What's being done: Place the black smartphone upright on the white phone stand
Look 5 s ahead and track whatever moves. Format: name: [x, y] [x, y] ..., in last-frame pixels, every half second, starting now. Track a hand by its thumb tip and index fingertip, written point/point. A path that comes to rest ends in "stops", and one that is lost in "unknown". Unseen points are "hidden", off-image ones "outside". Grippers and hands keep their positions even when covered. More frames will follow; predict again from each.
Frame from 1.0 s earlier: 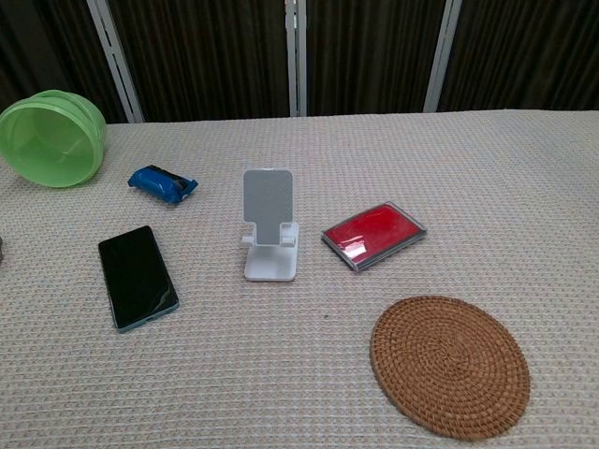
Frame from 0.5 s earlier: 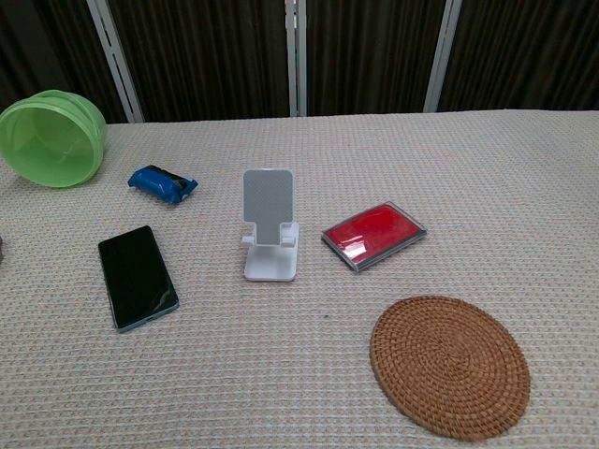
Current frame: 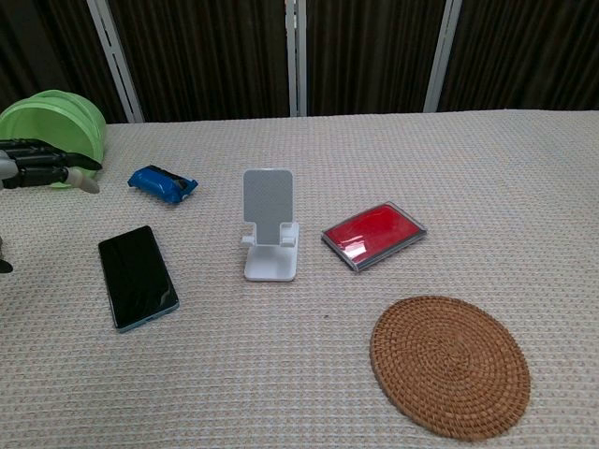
black smartphone: [138, 278] [138, 278] [138, 278] [136, 269] [155, 219] [208, 125] [246, 136] [265, 156] [273, 167] [271, 176] [268, 177]
five-fingered robot hand: [10, 268]/[96, 190] [70, 293]/[151, 243] [98, 300]/[172, 255] [110, 299]/[176, 258] [132, 253]/[197, 220] [176, 156]/[254, 133] [214, 167]/[287, 161] [233, 187]/[304, 189] [239, 201]/[310, 204] [234, 213]/[304, 217] [227, 199]/[348, 200]

